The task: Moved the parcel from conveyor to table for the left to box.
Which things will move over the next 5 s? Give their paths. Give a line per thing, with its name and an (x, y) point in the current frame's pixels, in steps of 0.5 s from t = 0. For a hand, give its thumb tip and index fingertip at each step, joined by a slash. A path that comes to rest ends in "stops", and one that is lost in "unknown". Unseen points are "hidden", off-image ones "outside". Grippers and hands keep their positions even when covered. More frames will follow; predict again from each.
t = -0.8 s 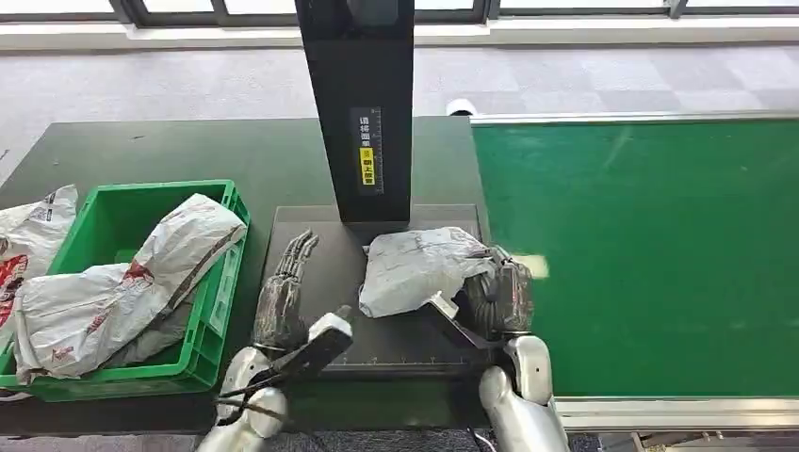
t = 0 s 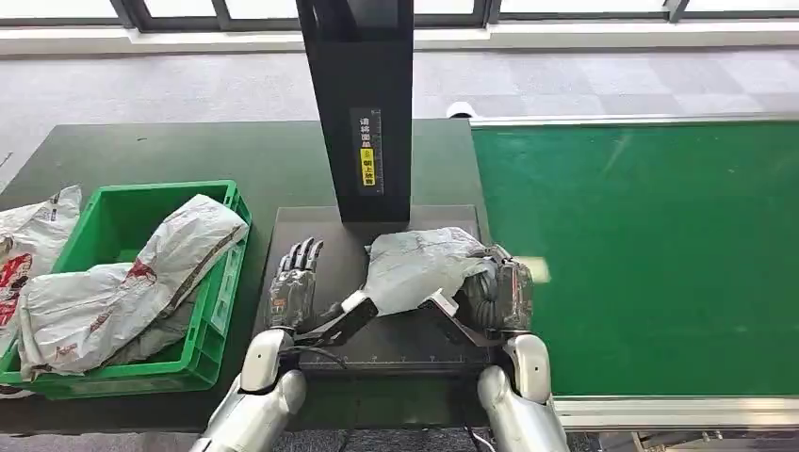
left robot hand: (341, 305)/(321, 242) (341, 303)/(321, 242) (351, 313)/(338, 251) (360, 322)/(354, 257) (363, 321)/(360, 256) (360, 310)/(359, 275) (353, 293)/(352, 276) (349, 291)/(344, 258) (349, 299)/(338, 242) (348, 306)/(333, 228) (349, 307)/(333, 228)
right robot hand: (471, 273)/(473, 255) (471, 273)/(473, 255) (470, 272)/(472, 253) (469, 271)/(472, 252) (469, 271)/(470, 251) (467, 271)/(469, 251) (459, 278)/(473, 240) (453, 286)/(481, 230) (452, 292)/(489, 224) (450, 297)/(495, 219) (449, 298)/(495, 220)

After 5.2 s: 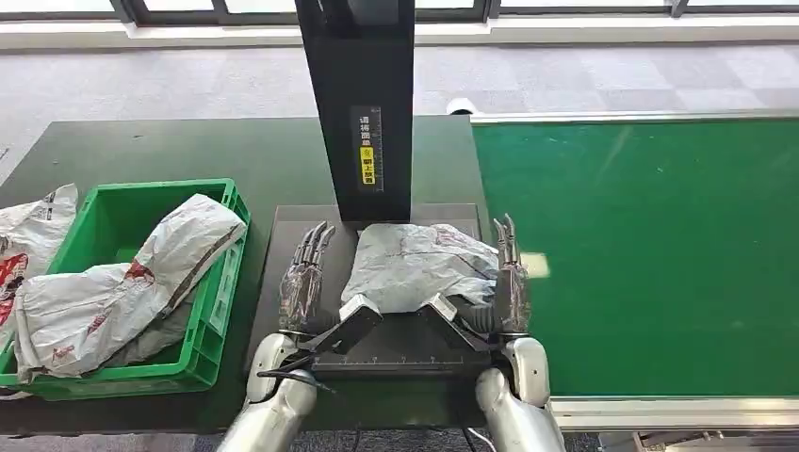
white plastic parcel with red print: (418, 266) (417, 281) (417, 281) (418, 282) (419, 282) (426, 287) (427, 287) (430, 288) (433, 290) (372, 278) (312, 260)
left robot hand: (350, 307)/(333, 227) (348, 307)/(331, 224) (350, 307)/(331, 227) (352, 306)/(332, 230) (358, 312)/(345, 238) (391, 323)/(393, 267) (392, 321)/(395, 268) (398, 311)/(396, 277) (404, 301)/(398, 285) (348, 278)/(344, 250) (289, 259)/(283, 222)
right robot hand: (448, 298)/(494, 221) (391, 323)/(426, 242) (381, 327)/(411, 245) (371, 331)/(396, 248) (363, 336)/(383, 252) (367, 327)/(383, 245) (368, 327)/(385, 247) (377, 331)/(397, 251) (386, 335)/(409, 255) (386, 335)/(415, 252) (386, 334)/(419, 249)

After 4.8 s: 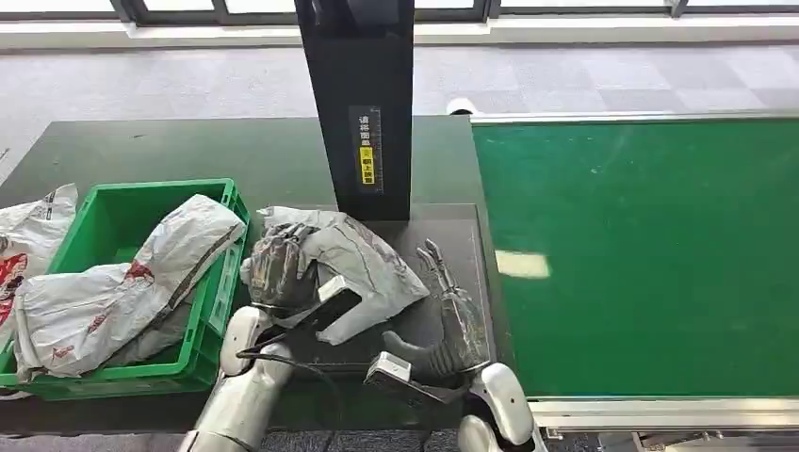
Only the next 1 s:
white plastic parcel with red print: (335, 271) (278, 243) (222, 215)
left robot hand: (315, 263)/(311, 230) (250, 253)/(242, 209) (186, 242)/(172, 189)

